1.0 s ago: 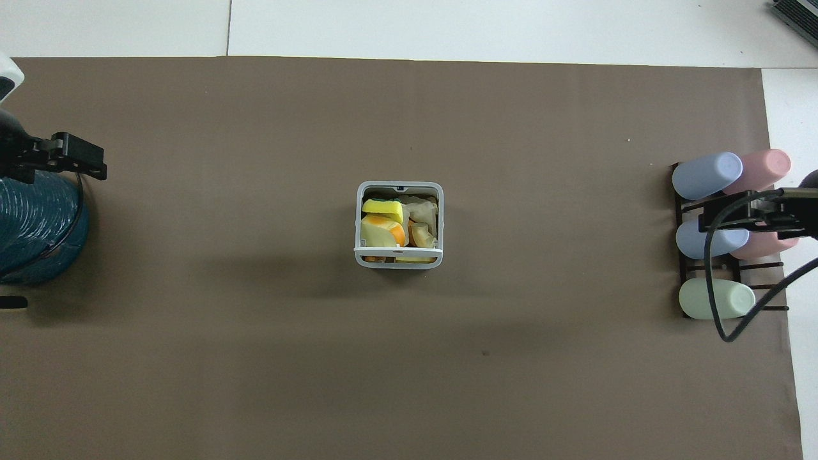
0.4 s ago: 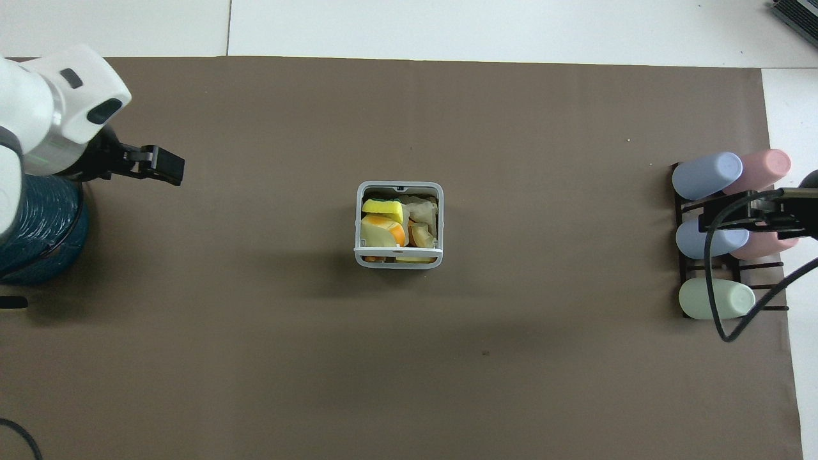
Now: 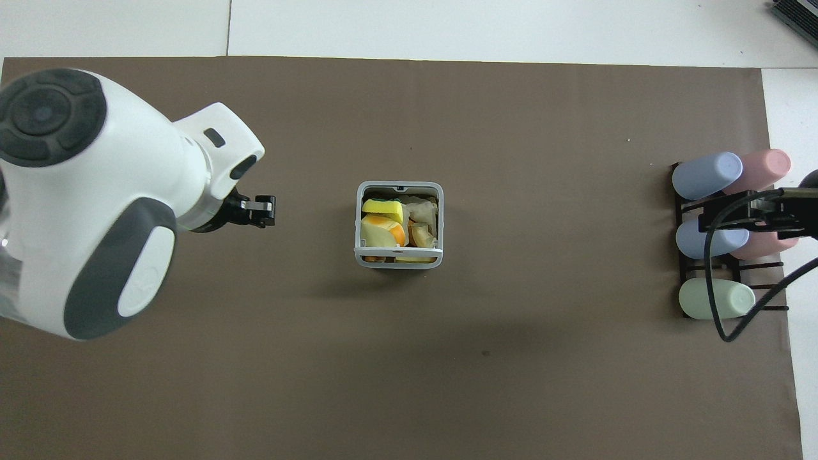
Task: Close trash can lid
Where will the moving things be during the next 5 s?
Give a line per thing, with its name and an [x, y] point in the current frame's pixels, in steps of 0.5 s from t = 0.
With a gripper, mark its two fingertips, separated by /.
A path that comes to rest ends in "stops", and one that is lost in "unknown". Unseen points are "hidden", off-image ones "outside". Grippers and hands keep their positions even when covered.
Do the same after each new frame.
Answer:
white trash can lid: [399, 254] [399, 254] [399, 254] [400, 233] [400, 225] stops
robot's left gripper: [261, 218]/[222, 217] [308, 276]/[292, 275] [381, 264]/[367, 266] [405, 215]/[392, 218] [410, 198]/[398, 201] [415, 194]/[403, 198] [412, 180]/[399, 184] [307, 151]/[289, 155] [153, 175]/[129, 176] [57, 175]/outside [64, 174]/outside

